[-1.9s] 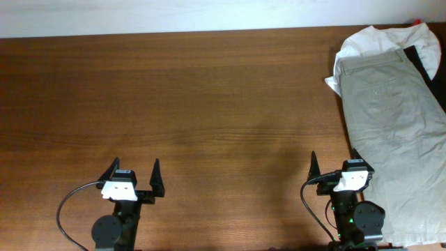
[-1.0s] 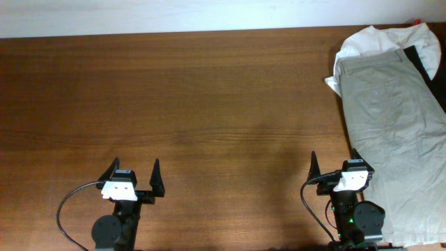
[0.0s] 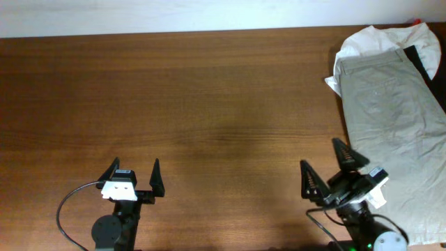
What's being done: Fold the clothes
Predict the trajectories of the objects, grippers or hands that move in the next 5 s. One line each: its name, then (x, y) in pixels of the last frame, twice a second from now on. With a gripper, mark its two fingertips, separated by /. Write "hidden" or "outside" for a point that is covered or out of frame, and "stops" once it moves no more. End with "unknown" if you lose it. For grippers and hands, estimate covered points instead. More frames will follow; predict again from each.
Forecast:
khaki shorts: (401, 145) (401, 145) (401, 145) (401, 145) (401, 145) (401, 145) (401, 145) (401, 145) (384, 140) (286, 124) (198, 125)
robot's right gripper: (304, 158)/(335, 137) (314, 60)/(350, 56) (341, 94)/(358, 90) (333, 94)/(349, 90) (336, 91)/(349, 88) (335, 90)/(347, 88) (337, 88)/(348, 88) (343, 88)/(350, 88) (360, 70)/(360, 70) (179, 72)/(181, 71) (257, 70)/(289, 70)

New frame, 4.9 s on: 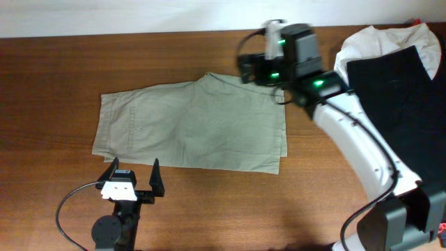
khaki shorts: (198, 125) (198, 125) (198, 125) (198, 125) (202, 120) (205, 117) (207, 115) (208, 114) (209, 114) (210, 114) (214, 114)
robot's right gripper: (236, 62)/(267, 57) (269, 92)/(288, 94) (272, 98)/(285, 99) (280, 99)/(280, 99) (283, 80)/(283, 80) (281, 50)/(281, 50) (275, 78)/(306, 76) (277, 125)/(297, 124) (288, 111)/(294, 111) (281, 130)/(300, 128) (291, 121)/(304, 120)

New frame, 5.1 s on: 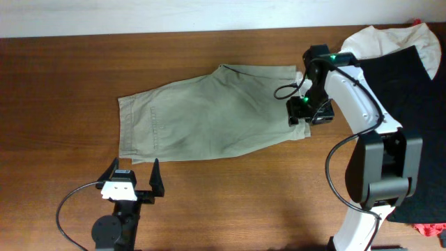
khaki shorts: (215, 114) (220, 115) (224, 116) (224, 116) (224, 116) (244, 114) (203, 119) (150, 114) (148, 116) (148, 116) (161, 113)
robot's left gripper: (118, 158)/(156, 159) (118, 158)/(156, 159) (132, 148)/(169, 158) (119, 107)/(151, 104) (129, 136)/(150, 126) (161, 135)/(165, 133) (120, 137)/(120, 137) (81, 82)/(81, 82) (57, 123)/(69, 115) (48, 141)/(77, 127) (97, 128)/(97, 128)
robot's right gripper: (290, 124)/(310, 123) (290, 124)/(290, 124) (299, 111)/(331, 116) (304, 92)/(337, 98) stops

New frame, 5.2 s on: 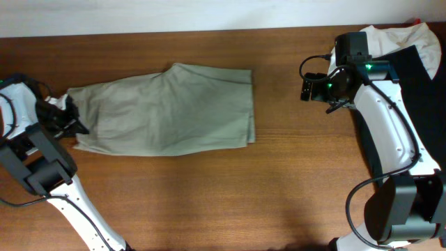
khaki shorts: (166, 112) (151, 100) (184, 110) (181, 112) (178, 113) (191, 116) (204, 119) (205, 119) (205, 119) (196, 120) (128, 123)
robot's left gripper: (89, 132)/(89, 131) (83, 67)/(84, 67) (184, 78)/(184, 78) (136, 84)/(136, 84) (138, 84)/(138, 84) (203, 95)/(203, 95) (209, 112)/(237, 120) (177, 112)/(179, 112) (120, 107)/(120, 107) (184, 110)/(184, 110) (50, 129)/(51, 127)

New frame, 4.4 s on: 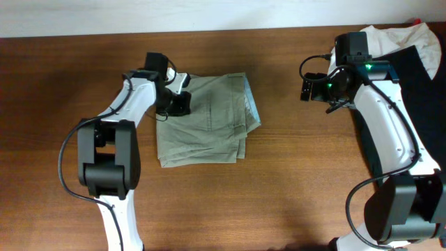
khaki shorts: (205, 119) (137, 123) (69, 126) (59, 110) (64, 89) (68, 72) stops
robot's left gripper: (189, 110)/(189, 110) (84, 113)/(84, 113) (8, 136)/(16, 119) (37, 192)/(37, 192) (70, 119)/(70, 119) (75, 104)/(75, 103) (50, 135)/(73, 105) (81, 156)/(105, 126) (102, 153)/(142, 150) (103, 162)/(141, 157) (103, 162)/(141, 157)
robot's right gripper: (304, 92)/(337, 98) (304, 92)/(337, 98) (304, 92)/(337, 98) (304, 92)/(337, 98) (304, 92)/(337, 98) (304, 92)/(337, 98) (304, 92)/(337, 97) (304, 92)/(337, 98) (304, 92)/(337, 98) (304, 92)/(337, 98) (316, 77)/(353, 84)

